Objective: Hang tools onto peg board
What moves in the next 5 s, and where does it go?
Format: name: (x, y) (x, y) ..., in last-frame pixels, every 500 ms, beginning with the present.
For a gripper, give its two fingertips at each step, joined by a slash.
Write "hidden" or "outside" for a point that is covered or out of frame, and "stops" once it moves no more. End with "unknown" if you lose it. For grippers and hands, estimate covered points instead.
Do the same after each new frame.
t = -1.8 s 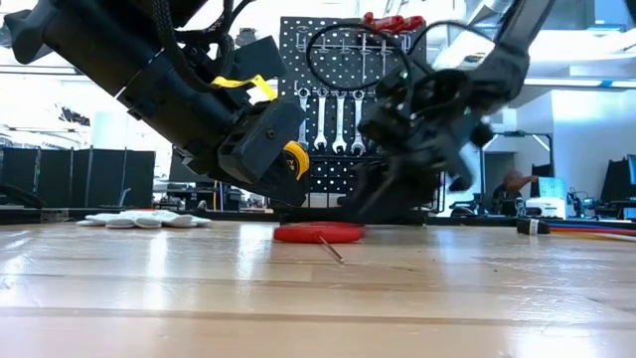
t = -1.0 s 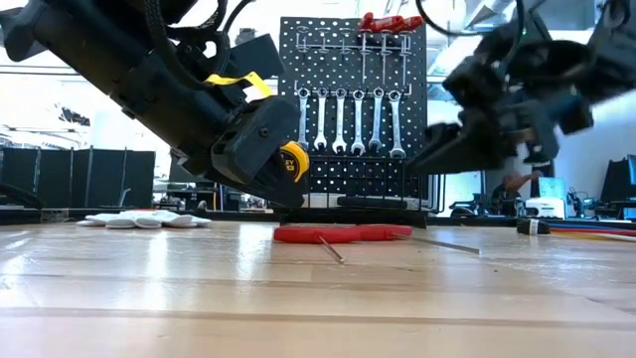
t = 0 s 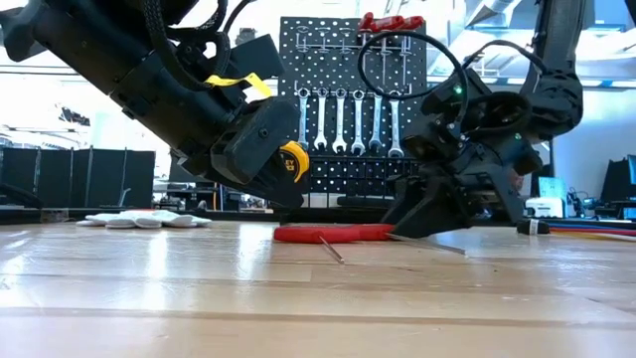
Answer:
red T-handle hex key: (385, 236) (380, 183) (385, 17) hidden (345, 4) (348, 5) (348, 12) (347, 23) (347, 33) stops
red T-handle hex key: (319, 237) (319, 237) (319, 237) (319, 237) (319, 237) (319, 237) (319, 237) (319, 237) (319, 237) (319, 237) (345, 221)
robot's left gripper: (281, 196)/(299, 203) (281, 197)/(298, 203) (281, 197)/(298, 203) (281, 197)/(298, 204) (281, 197)/(297, 204) (281, 196)/(297, 204) (281, 196)/(298, 204) (281, 196)/(298, 204) (279, 196)/(296, 204) (276, 206)/(291, 216) (305, 230)/(321, 247)
robot's right gripper: (404, 257)/(389, 253) (393, 201)/(389, 197) outside outside outside outside outside (355, 5)/outside outside (451, 43)/(436, 44) (458, 146)/(449, 135)

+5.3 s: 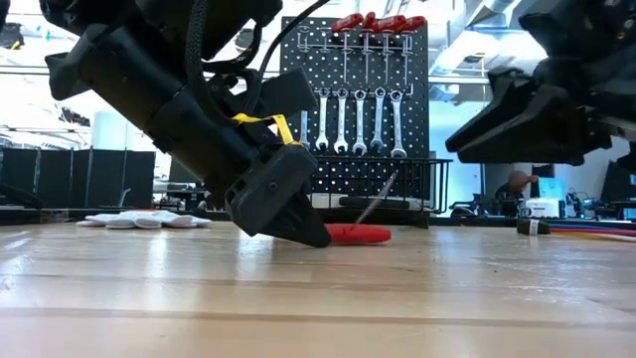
red T-handle hex key: (352, 228) (350, 240) (359, 241) (352, 206) (338, 184) (325, 183) (313, 182) stops
robot's left gripper: (306, 232)/(324, 249) (324, 232)/(337, 251) (334, 255)/(341, 269) (326, 246)/(330, 254) (319, 11)/(323, 22) outside outside (301, 67)/(301, 67) (326, 106)/(326, 108) (330, 144)/(328, 151) (332, 147)/(331, 152)
robot's right gripper: (457, 157)/(446, 147) (413, 224)/(397, 217) (390, 261)/(380, 251) (420, 236)/(407, 222) (445, 158)/(436, 147) (449, 224)/(439, 206) (451, 212)/(441, 193) (469, 94)/(462, 88) (472, 120)/(465, 110) (471, 128)/(464, 117) (472, 134)/(464, 123)

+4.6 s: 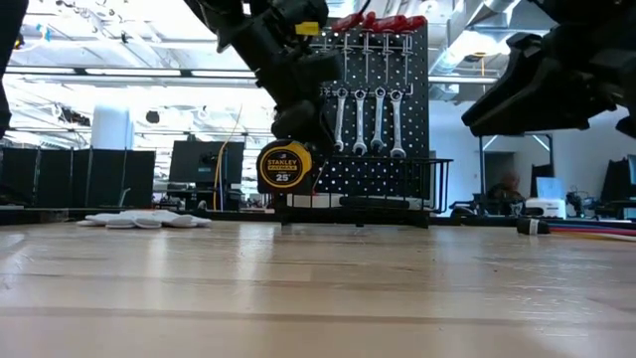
red T-handle hex key: (310, 182) (310, 182) (312, 181) (315, 180) (331, 181) (347, 182) (352, 169) (355, 154) (348, 145) (302, 164) (280, 204)
robot's left gripper: (332, 144)/(331, 150) (331, 147)/(330, 152) (329, 153)/(329, 153) (334, 134)/(334, 134) (336, 62)/(336, 62) (344, 67)/(345, 68) (342, 136)/(350, 143) (362, 128)/(365, 130) (375, 48)/(375, 48) (332, 12)/(332, 12) (322, 130)/(322, 135)
robot's right gripper: (471, 131)/(464, 120) (472, 134)/(464, 123) (472, 134)/(464, 123) (472, 134)/(464, 123) (472, 135)/(464, 123) (477, 116)/(470, 105) (480, 112)/(473, 101) (480, 113)/(474, 102) (481, 113)/(474, 103) (479, 114)/(472, 104) (475, 115)/(469, 106)

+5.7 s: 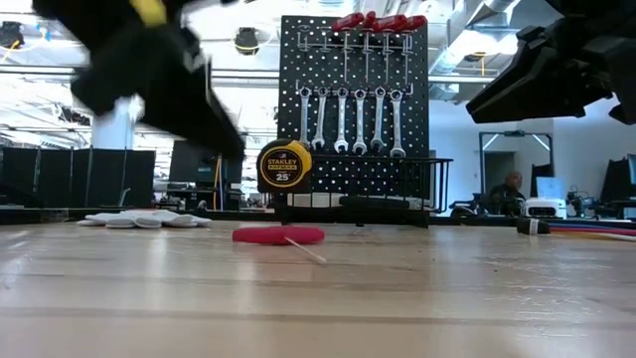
red T-handle hex key: (281, 238) (280, 239) (283, 238) (397, 231) (585, 226) (618, 236) (617, 237) (615, 239) (426, 92) hidden hidden
robot's left gripper: (243, 148)/(244, 162) (251, 226)/(254, 236) (251, 241)/(248, 249) (268, 193)/(266, 195) outside (288, 116)/(288, 116) (278, 197)/(278, 197) (278, 196)/(278, 196) (283, 191)/(283, 191) (325, 140)/(325, 140) (390, 68)/(407, 45)
robot's right gripper: (473, 116)/(468, 107) (470, 117)/(466, 109) (467, 130)/(463, 121) (472, 143)/(466, 132) (480, 143)/(473, 131) (612, 148)/(594, 146) (611, 224)/(585, 220) (634, 260)/(631, 260) (398, 62)/(398, 62) outside outside

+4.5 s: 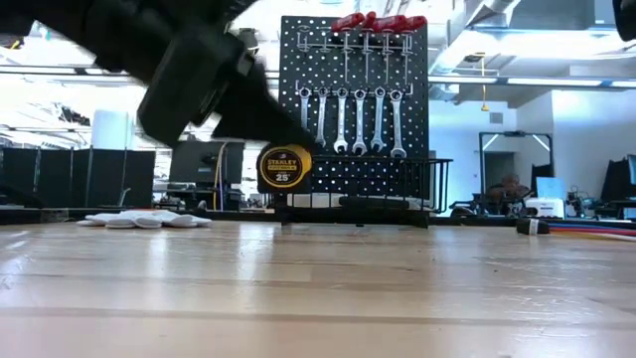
red T-handle hex key: hidden hidden hidden (407, 2) (408, 3) (406, 6) (374, 17) (354, 17) (340, 10) (327, 2) (328, 3)
robot's left gripper: (325, 140)/(325, 140) (390, 68)/(407, 45) (400, 33)/outside (411, 21)/outside (422, 15)/outside (426, 5)/outside (402, 52)/(410, 41) outside outside outside outside
robot's right gripper: outside outside outside outside outside outside outside (470, 1)/outside (468, 5)/outside (461, 15)/(469, 7) (462, 17)/(469, 10)

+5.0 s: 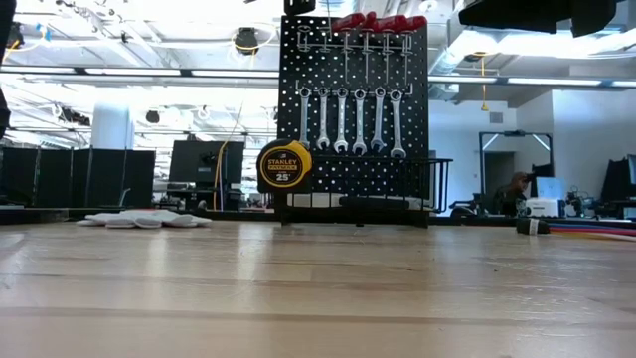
red T-handle hex key: (328, 3) (325, 3) (325, 2) (322, 2) (320, 3) (319, 3) (318, 3) (319, 3) (324, 13) (327, 22) (329, 27)
robot's left gripper: outside outside outside outside outside (311, 4)/(312, 13) (310, 3)/(310, 11) outside (313, 2)/(313, 10) (325, 17)/(324, 25) (322, 12)/(320, 28)

